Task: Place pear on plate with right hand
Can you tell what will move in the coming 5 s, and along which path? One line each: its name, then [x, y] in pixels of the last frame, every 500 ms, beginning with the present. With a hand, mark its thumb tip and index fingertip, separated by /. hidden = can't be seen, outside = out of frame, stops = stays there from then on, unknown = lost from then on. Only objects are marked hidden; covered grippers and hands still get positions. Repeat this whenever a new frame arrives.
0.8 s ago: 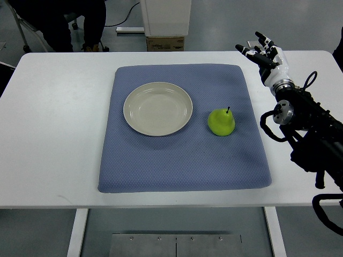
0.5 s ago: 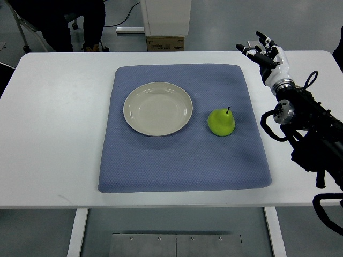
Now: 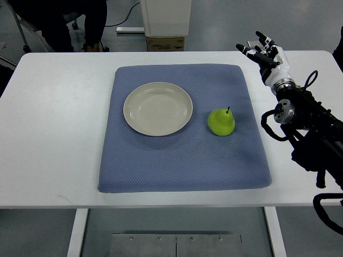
black and white robot hand: [237, 46]/[257, 33] [236, 45]/[256, 31] [236, 44]/[255, 30] [238, 46]/[257, 32] [243, 55]/[261, 36] [249, 69]/[263, 40] [249, 84]/[259, 50] [237, 100]/[244, 63] [226, 117]/[229, 79] [215, 126]/[216, 90] [213, 130]/[214, 95]

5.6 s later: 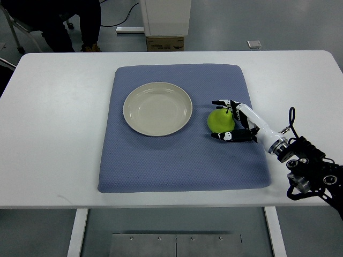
green pear: [221, 122] [204, 100] [186, 78] [172, 65] [175, 88] [178, 104] [179, 104] [178, 109] [178, 112] stops
black and white robot hand: [212, 135]/[212, 102] [193, 111]/[195, 79] [175, 87]/[177, 56] [161, 73]/[164, 44] [165, 97]/[166, 69] [168, 112]/[168, 86] [169, 112]/[170, 84] [171, 113]/[172, 80] [180, 111]/[181, 75] [216, 87]/[226, 56] [239, 63]/[256, 41]

